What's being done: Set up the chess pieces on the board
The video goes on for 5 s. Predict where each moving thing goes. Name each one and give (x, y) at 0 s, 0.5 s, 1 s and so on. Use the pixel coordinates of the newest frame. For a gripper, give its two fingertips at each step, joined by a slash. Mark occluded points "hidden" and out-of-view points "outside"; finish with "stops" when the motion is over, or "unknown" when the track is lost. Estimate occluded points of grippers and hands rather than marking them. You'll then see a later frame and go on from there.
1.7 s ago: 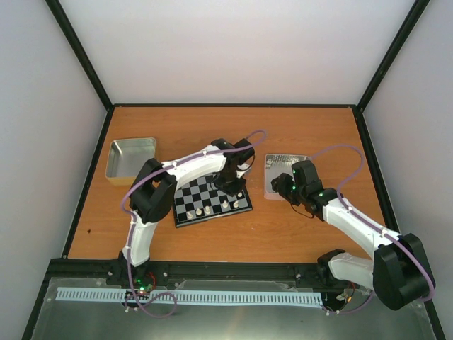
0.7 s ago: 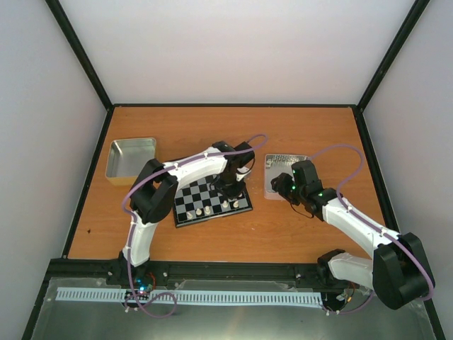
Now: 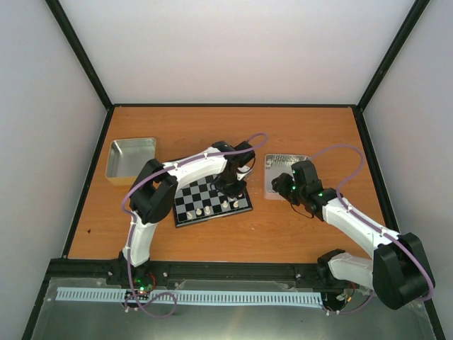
white pawn: hidden hidden hidden hidden (294, 168) (293, 167) hidden hidden hidden hidden (253, 171)
robot's left gripper: (232, 197)/(232, 197) (229, 194)/(235, 198) (226, 164)/(240, 171) (205, 165)/(221, 169) (192, 161)/(210, 164) (192, 161)/(210, 164) (191, 163)/(210, 166) (191, 163)/(210, 166) (191, 164)/(210, 167) (196, 165)/(214, 168) (217, 171)/(233, 175)
robot's right gripper: (273, 181)/(283, 188) (273, 181)/(283, 188) (280, 170)/(290, 177) (295, 160)/(305, 165) (302, 166)/(308, 169) (301, 158)/(310, 163) (293, 164)/(300, 169) (291, 163)/(299, 167) (292, 165)/(295, 166) (286, 160)/(288, 161) (259, 167)/(260, 168)

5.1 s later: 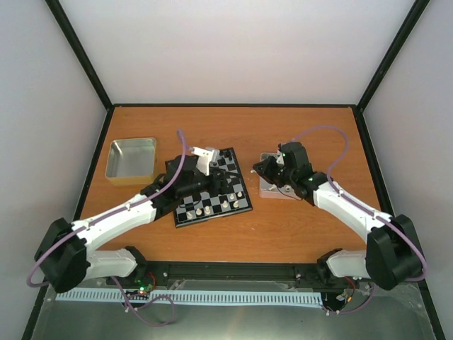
white pawn: (253, 171) (260, 169) (263, 169) (264, 169) (265, 170) (264, 171) (259, 176) hidden hidden hidden hidden
robot's left gripper: (226, 172)/(239, 176) (256, 168)/(263, 170) (258, 167)/(264, 169) (260, 171)/(265, 172) (262, 172)/(266, 173) (264, 173)/(265, 173) (254, 180)/(254, 180) (207, 200)/(208, 200) (177, 202)/(178, 202) (179, 208)/(180, 208) (181, 210)/(182, 211)
robot's right gripper: (255, 167)/(256, 168) (262, 164)/(264, 166) (264, 166)/(266, 168) (266, 168)/(267, 170) (265, 165)/(266, 168) (268, 166)/(269, 169) (278, 171)/(281, 173) (278, 172)/(281, 173) (279, 171)/(282, 173) stops

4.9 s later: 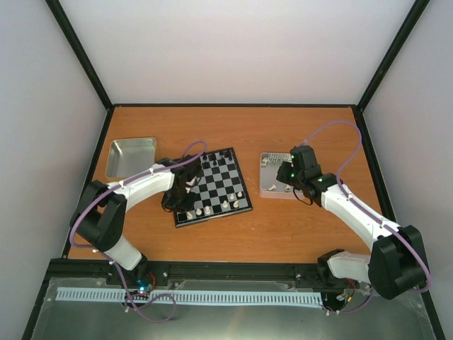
white pawn: hidden hidden hidden (256, 157) (244, 163) (234, 168) (229, 171) (227, 172) (226, 172) (218, 171) (207, 172)
robot's left gripper: (181, 211)/(182, 211) (180, 209)/(182, 209) (177, 204)/(186, 206) (188, 164)/(203, 164) (215, 142)/(224, 144) (222, 158)/(225, 161) (226, 166)/(228, 166) (226, 169)/(228, 168) (227, 169)/(227, 169) (224, 166)/(225, 166) (204, 174)/(205, 174)
robot's right gripper: (281, 169)/(285, 171) (281, 169)/(284, 171) (281, 169)/(284, 170) (263, 160)/(266, 160) (246, 164)/(247, 162) (232, 171)/(232, 167) (229, 175)/(228, 171) (227, 174)/(227, 172) (227, 175)/(226, 173) (226, 182)/(227, 170) (238, 175)/(247, 168)

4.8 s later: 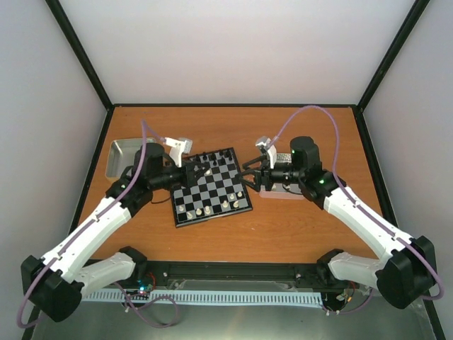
white pawn: (207, 172) hidden hidden hidden hidden hidden (190, 206) stops
robot's left gripper: (207, 167)/(208, 167) (197, 184)/(198, 184) (190, 201)/(191, 201) (189, 200)/(191, 200) (190, 201)/(191, 201) (187, 201)/(193, 201) (184, 179)/(197, 180) (169, 165)/(188, 165) (172, 167)/(192, 167) stops
robot's right gripper: (236, 176)/(243, 167) (238, 173)/(249, 168) (238, 173)/(249, 169) (237, 173)/(248, 169) (237, 173)/(248, 169) (237, 173)/(247, 170) (256, 165)/(269, 166) (268, 160)/(281, 162) (265, 160)/(273, 162) stops

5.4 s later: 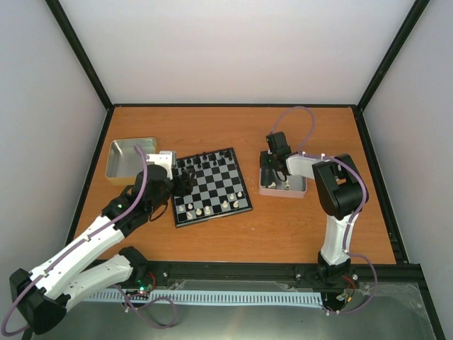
white pawn: hidden hidden (261, 159) (248, 163) (241, 167) (236, 167) (235, 167) (231, 172) hidden hidden (197, 205)
robot's left gripper: (175, 170)/(194, 171) (180, 171)/(199, 173) (201, 171)/(217, 173) (215, 166)/(228, 163) (228, 170)/(234, 166) (231, 168)/(234, 166) (233, 168)/(233, 168) (229, 172)/(229, 172) (206, 188)/(206, 188) (199, 198)/(200, 198) (198, 203)/(199, 203)
robot's right gripper: (264, 160)/(268, 160) (268, 164)/(271, 164) (262, 160)/(264, 160) (250, 163)/(251, 162) (241, 168)/(242, 166) (236, 169)/(236, 167) (235, 169)/(236, 168) (234, 173)/(238, 165) (242, 171)/(252, 165) stops

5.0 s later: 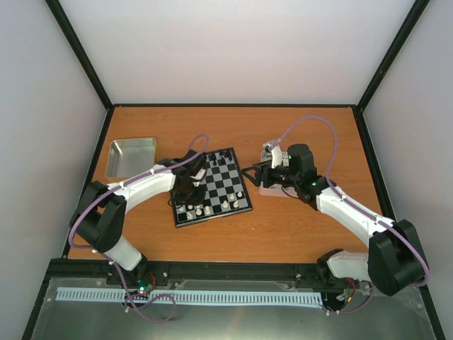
robot's left gripper: (198, 203)/(199, 203) (194, 198)/(203, 199) (192, 168)/(207, 169) (194, 171)/(208, 172) (194, 171)/(209, 172) (194, 172)/(209, 172) (195, 172)/(209, 173) (194, 172)/(208, 173) (188, 172)/(203, 171) (165, 168)/(182, 163) (168, 171)/(185, 166)
robot's right gripper: (243, 171)/(253, 167) (247, 169)/(259, 166) (280, 163)/(294, 166) (286, 158)/(296, 159) (290, 158)/(298, 159) (286, 156)/(295, 157) (284, 154)/(287, 154) (283, 154)/(285, 154) (260, 168)/(263, 167) (247, 198)/(248, 197) (241, 204)/(243, 203)

